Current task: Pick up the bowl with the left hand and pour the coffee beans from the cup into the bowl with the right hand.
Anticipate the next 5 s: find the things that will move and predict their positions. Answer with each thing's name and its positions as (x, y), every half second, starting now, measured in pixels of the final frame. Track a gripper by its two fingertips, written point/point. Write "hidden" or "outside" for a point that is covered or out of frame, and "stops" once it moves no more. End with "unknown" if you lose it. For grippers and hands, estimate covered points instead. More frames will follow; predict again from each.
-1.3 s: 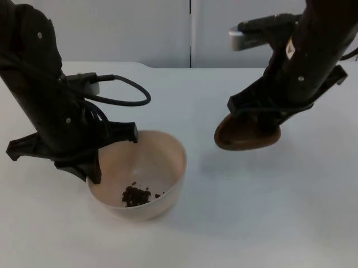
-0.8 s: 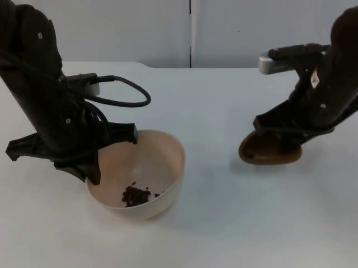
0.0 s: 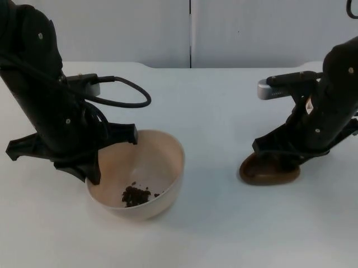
beige bowl: (135, 175) (133, 178) (137, 182) (141, 183) stops
brown triangular cup: (270, 166) (263, 168) (260, 168) stops
pile of coffee beans: (136, 198) (138, 202) (139, 205) stops
robot's left gripper: (94, 184)/(94, 184) (93, 184)/(95, 184) (72, 199)/(110, 196) (73, 187)/(113, 183) (70, 128)/(112, 121) (59, 82)/(104, 74) (22, 80)/(71, 74) outside/(4, 1) outside outside outside
robot's right gripper: (284, 166)/(290, 165) (270, 167)/(299, 161) (268, 165)/(297, 159) (268, 156)/(299, 150) (286, 96)/(320, 89) (308, 67)/(346, 61) (355, 73)/outside outside outside outside outside

